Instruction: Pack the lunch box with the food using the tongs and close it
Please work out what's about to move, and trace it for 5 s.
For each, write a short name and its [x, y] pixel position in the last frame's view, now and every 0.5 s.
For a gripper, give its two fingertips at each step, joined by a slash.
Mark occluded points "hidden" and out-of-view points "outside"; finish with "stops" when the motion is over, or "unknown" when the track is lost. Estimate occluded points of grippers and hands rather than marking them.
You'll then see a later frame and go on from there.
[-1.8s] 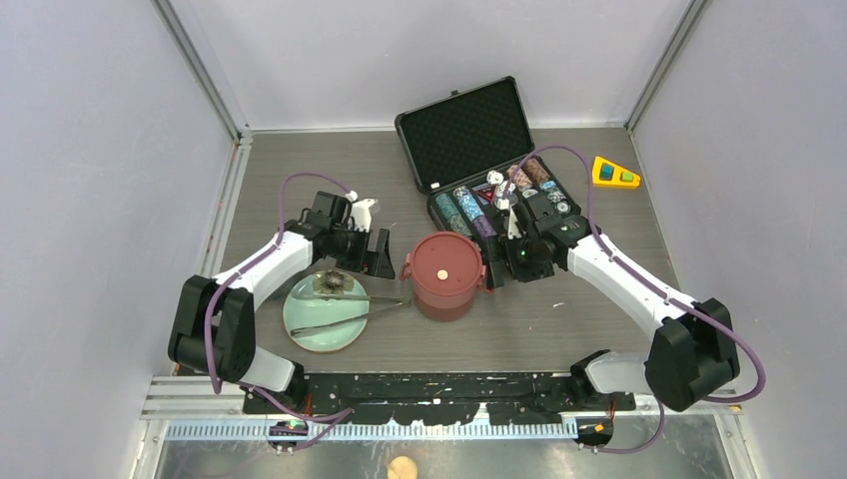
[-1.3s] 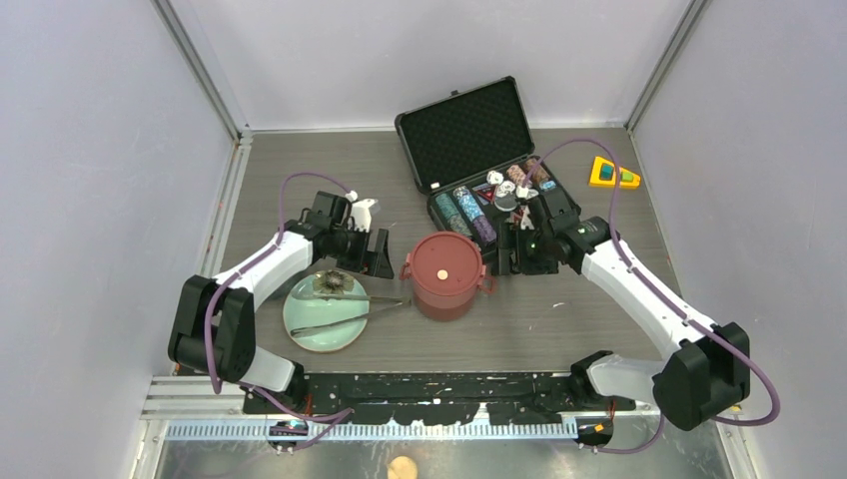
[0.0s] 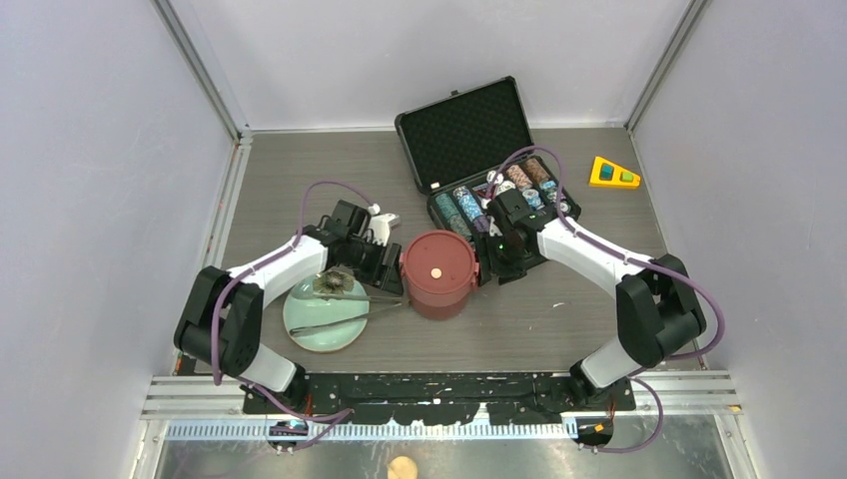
robot's left gripper: [388, 285]/[402, 290] [385, 285]/[398, 288] [363, 268]/[381, 270] [363, 269]/[381, 270] [362, 268]/[381, 268] [359, 267]/[378, 266] [359, 277]/[379, 277] [369, 285]/[391, 286] [369, 285]/[391, 285] [375, 282]/[390, 281] [379, 286]/[392, 285]
robot's right gripper: [479, 284]/[499, 282] [470, 267]/[489, 265] [489, 268]/[509, 266] [479, 294]/[499, 289] [474, 288]/[494, 284] [469, 274]/[491, 271] [479, 276]/[507, 275] [469, 282]/[498, 282] [470, 284]/[499, 285] stops

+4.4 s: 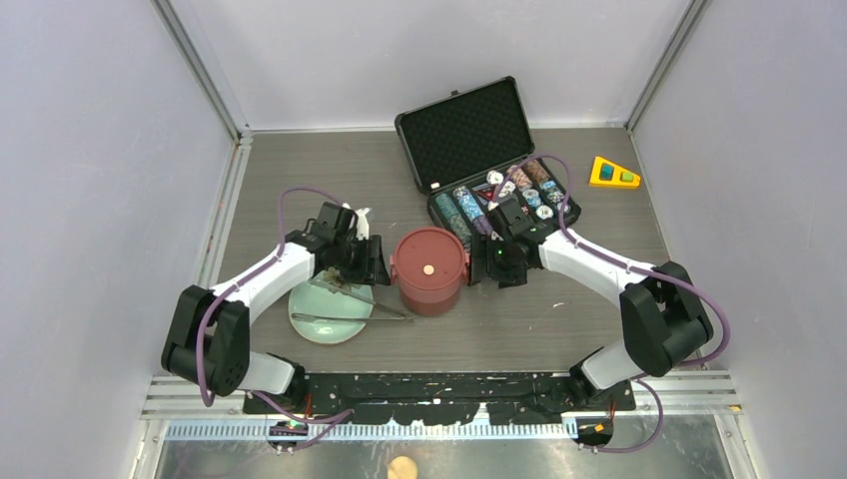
robot's left gripper: [375, 282]/[389, 281] [378, 285]/[392, 284] [381, 289]/[393, 288] [386, 292]/[394, 291] [388, 292]/[394, 292] [390, 293]/[394, 293] [391, 298]/[394, 298] [391, 299]/[394, 299] [382, 279]/[389, 278] [344, 237]/[367, 241] [370, 264]/[381, 278]
robot's right gripper: [470, 284]/[499, 285] [470, 285]/[495, 287] [469, 289]/[489, 290] [468, 291]/[481, 291] [468, 293]/[478, 293] [465, 296]/[475, 296] [464, 297]/[474, 297] [461, 298]/[469, 298] [462, 285]/[475, 287] [487, 257]/[516, 258] [459, 234]/[481, 216]

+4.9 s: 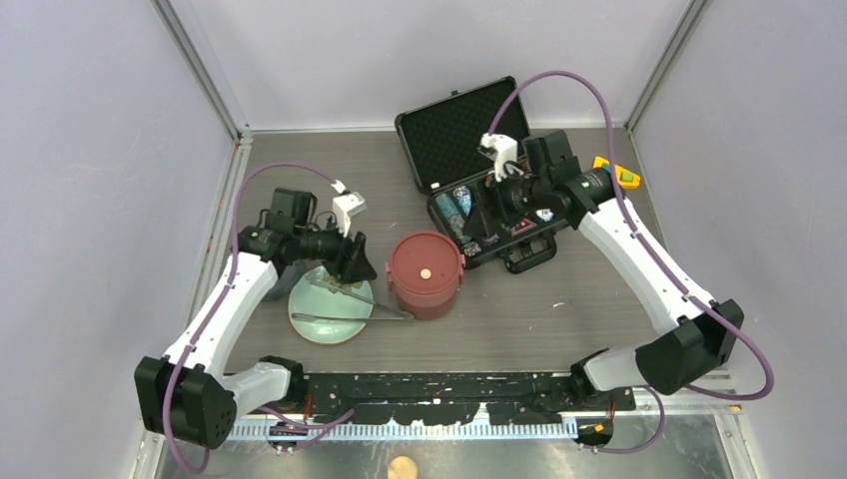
robot's left gripper: [365, 260]/[377, 274] [385, 259]/[392, 268] [362, 235]/[377, 246] [349, 223]/[364, 228] [359, 228]/[372, 233] [362, 213]/[373, 220] [397, 230]/[402, 243] [408, 248]/[410, 257] [406, 250]/[408, 264] [417, 246]/[418, 263] [410, 258]/[410, 272]
robot's right gripper: [464, 231]/[488, 215] [439, 262]/[449, 240] [418, 272]/[425, 248] [413, 280]/[419, 258] [412, 280]/[417, 260] [429, 258]/[438, 238] [446, 261]/[454, 245] [440, 264]/[448, 251] stops

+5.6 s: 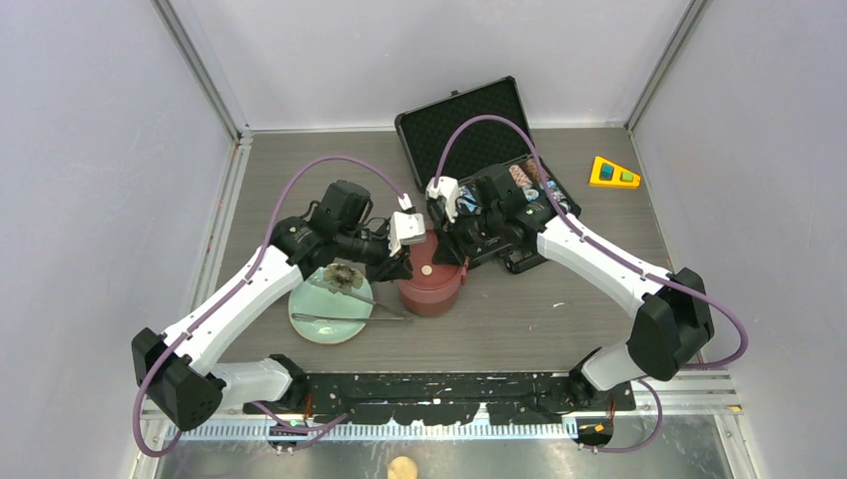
transparent lid with red latches: [278, 277] [278, 277] [278, 277] [278, 277] [278, 277] [278, 277] [278, 277] [273, 270] [263, 207] [291, 154] [303, 138]
robot's left gripper: [413, 271]/[413, 276] [414, 282]/[414, 285] [421, 268]/[422, 272] [421, 277]/[421, 281] [370, 219]/[389, 246] [278, 247]/[308, 262] [273, 276]/[297, 297] [274, 274]/[284, 282] [268, 209]/[272, 210] [294, 162]/[297, 163] [296, 150]/[298, 151]
robot's right gripper: [435, 262]/[440, 250] [433, 262]/[439, 250] [433, 262]/[439, 250] [434, 263]/[439, 251] [437, 270]/[447, 252] [446, 270]/[460, 247] [453, 269]/[468, 245] [455, 266]/[471, 241] [448, 247]/[468, 224] [422, 185]/[442, 170] [369, 157]/[389, 138]

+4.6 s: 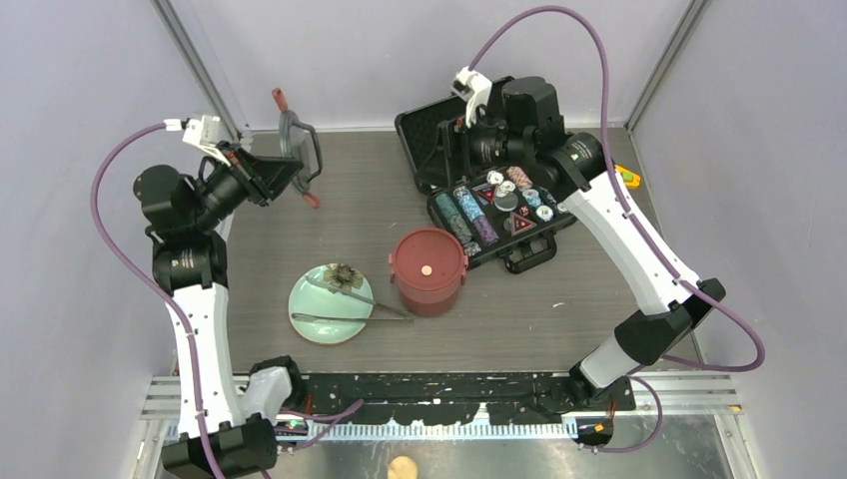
transparent lid with red latches: [296, 147] [304, 136] [302, 137] [306, 139] [390, 147] [435, 210] [440, 241] [429, 251] stops
robot's left gripper: [295, 159]/[298, 159] [294, 149]/[296, 150] [290, 151]/[290, 151] [292, 152]/[292, 153] [307, 173]/[316, 174] [311, 194]/[332, 200] [315, 204]/[337, 211] [326, 208]/[346, 215] [328, 207]/[348, 214] stops
robot's right gripper: [417, 176]/[437, 162] [361, 162]/[381, 142] [322, 166]/[346, 146] [322, 149]/[331, 141] [397, 145]/[404, 137] [455, 213]/[455, 201] [452, 239]/[449, 228] [439, 248]/[437, 237] [438, 255]/[436, 244] [436, 253]/[435, 242] [440, 258]/[441, 247]

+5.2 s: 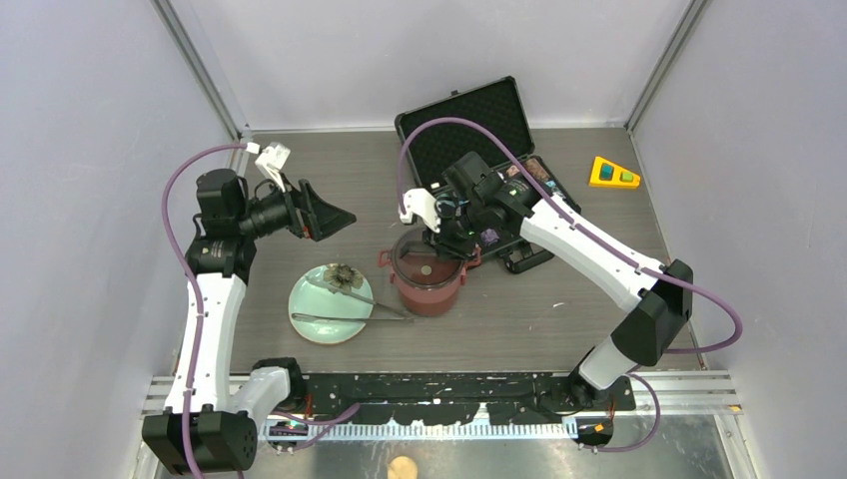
robot's left gripper: [334, 207]/[355, 215] [335, 209]/[356, 218] [341, 211]/[364, 223] [348, 225]/[365, 237] [371, 251]/[377, 256] [384, 264]/[388, 267] [393, 270]/[396, 271] [404, 263]/[406, 264] [402, 263]/[404, 263] [384, 275]/[392, 277] [390, 283]/[396, 286]

